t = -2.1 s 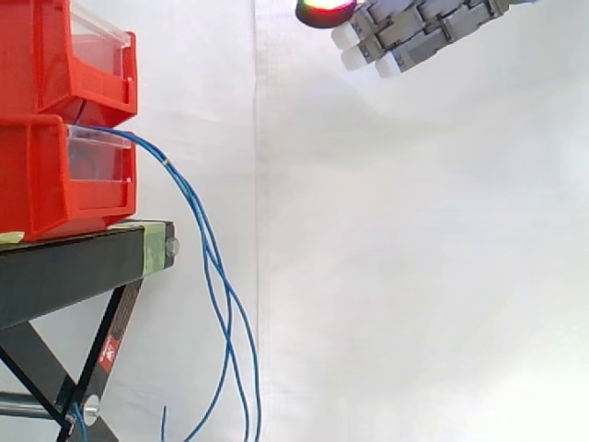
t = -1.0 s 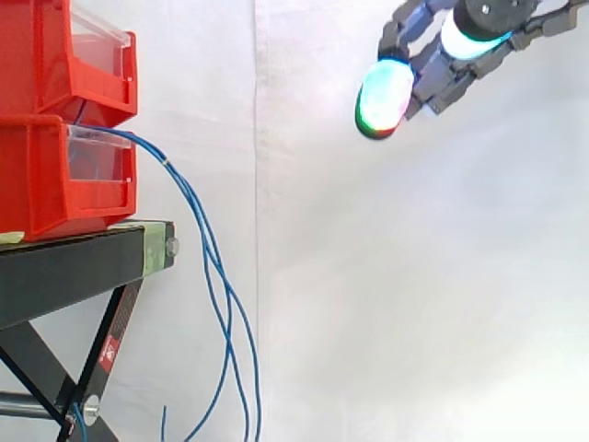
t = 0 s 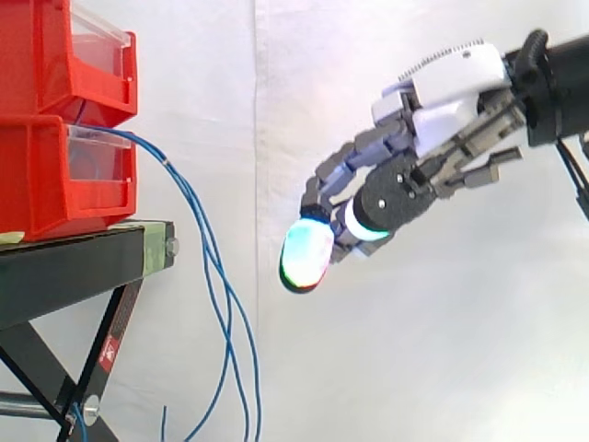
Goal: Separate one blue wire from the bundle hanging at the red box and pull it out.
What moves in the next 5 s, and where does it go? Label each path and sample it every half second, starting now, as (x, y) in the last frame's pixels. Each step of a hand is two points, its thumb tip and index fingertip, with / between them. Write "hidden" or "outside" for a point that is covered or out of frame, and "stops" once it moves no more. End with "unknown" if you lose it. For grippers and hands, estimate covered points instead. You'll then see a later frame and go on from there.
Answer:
bundle of blue wires: (214, 262) (214, 262) (214, 262) (214, 262) (214, 262) (214, 262) (214, 262) (214, 262) (221, 261) (234, 260) (238, 259)
five-fingered robot hand: (355, 228)/(301, 276) (330, 210)/(272, 250) (306, 192)/(243, 223) (281, 173)/(214, 196) (245, 177)/(185, 204) (217, 193)/(163, 227) (203, 186)/(155, 222) (191, 165)/(149, 201) (186, 155)/(152, 190) (185, 153)/(160, 186) (186, 155)/(165, 186)

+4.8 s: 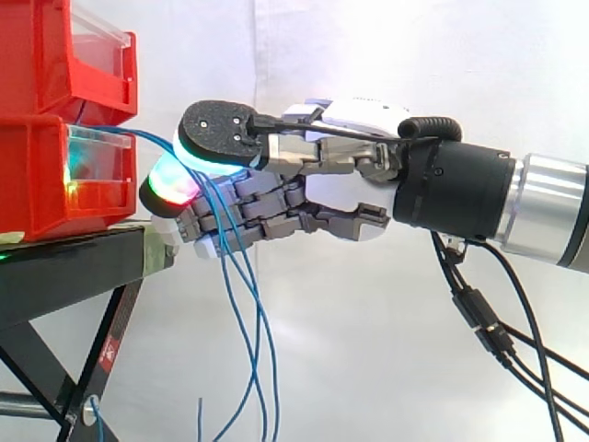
bundle of blue wires: (237, 260) (241, 259) (244, 259) (249, 256) (260, 248) (255, 251) (248, 258) (271, 253) (291, 250) (299, 243) (255, 252)
five-fingered robot hand: (186, 154)/(164, 186) (185, 156)/(167, 187) (185, 157)/(170, 187) (186, 151)/(168, 181) (188, 136)/(162, 165) (189, 139)/(158, 165) (189, 153)/(158, 178) (189, 154)/(157, 180) (189, 154)/(157, 180) (190, 155)/(161, 180) (190, 149)/(159, 171)

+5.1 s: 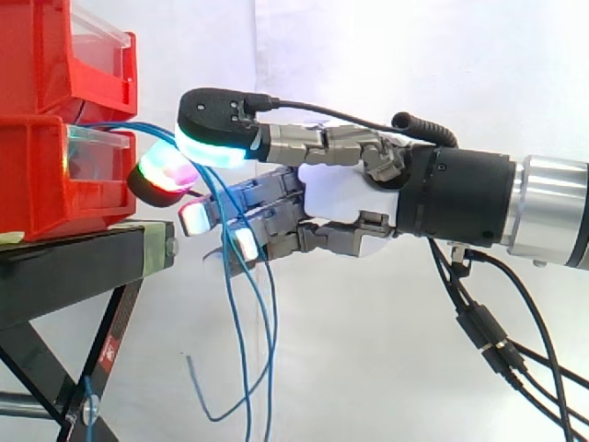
bundle of blue wires: (247, 253) (259, 251) (272, 249) (287, 245) (312, 237) (318, 236) (329, 225) (343, 212) (366, 193) (385, 183) (384, 183)
five-fingered robot hand: (190, 147)/(158, 169) (189, 147)/(158, 169) (189, 146)/(158, 169) (189, 145)/(159, 170) (191, 145)/(161, 172) (191, 145)/(162, 173) (199, 137)/(171, 168) (209, 127)/(182, 161) (227, 115)/(202, 153) (239, 110)/(217, 148) (240, 110)/(219, 148)

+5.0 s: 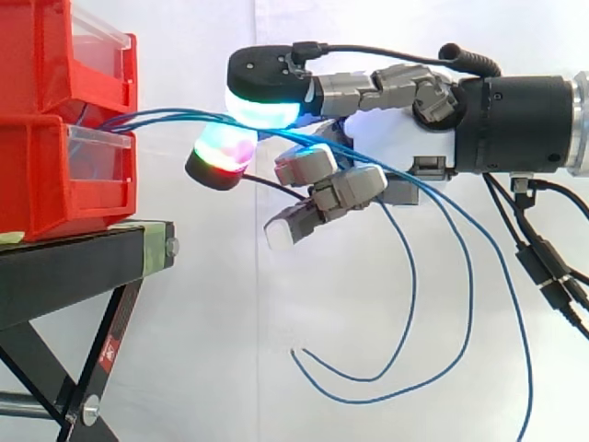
bundle of blue wires: (384, 183) (384, 183) (378, 184) (375, 184) (374, 184) (372, 184) (373, 183) (371, 157) (374, 157) stops
five-fingered robot hand: (240, 110)/(219, 148) (241, 112)/(223, 152) (243, 108)/(225, 150) (244, 105)/(228, 148) (245, 101)/(232, 148) (246, 97)/(235, 147) (249, 96)/(240, 145) (245, 65)/(237, 110) (246, 70)/(240, 110) (248, 79)/(239, 111) (251, 87)/(238, 112)

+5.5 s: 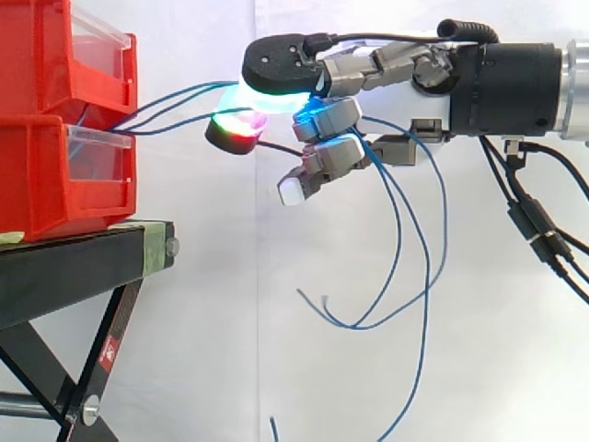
bundle of blue wires: (379, 155) (378, 161) (384, 158) (392, 152) (397, 150) (392, 154) (386, 157) (379, 160) (383, 158) (394, 153) (382, 159)
five-fingered robot hand: (253, 96)/(237, 113) (250, 79)/(236, 112) (246, 63)/(237, 111) (246, 64)/(239, 110) (246, 69)/(240, 111) stops

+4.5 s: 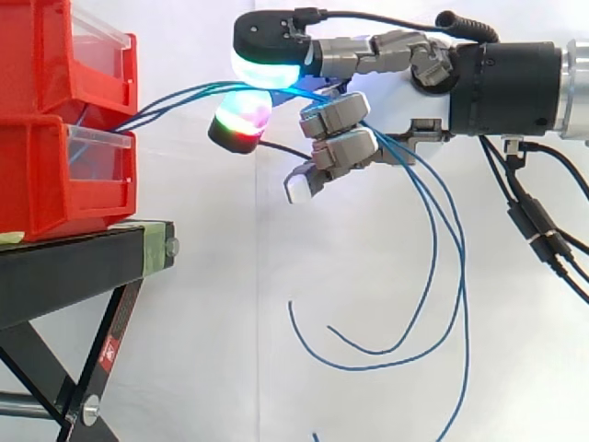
bundle of blue wires: (394, 153) (382, 159) (370, 165) (372, 163) (385, 159) (377, 165) (363, 167) (366, 164) (384, 159) (371, 165) (367, 164)
five-fingered robot hand: (246, 70)/(239, 110) (248, 71)/(240, 110) (251, 72)/(240, 110) (247, 58)/(241, 109) (245, 63)/(243, 108) (246, 69)/(243, 109) (252, 75)/(239, 109) (248, 54)/(238, 109) (245, 59)/(242, 108) (245, 67)/(243, 107) (249, 78)/(242, 108)

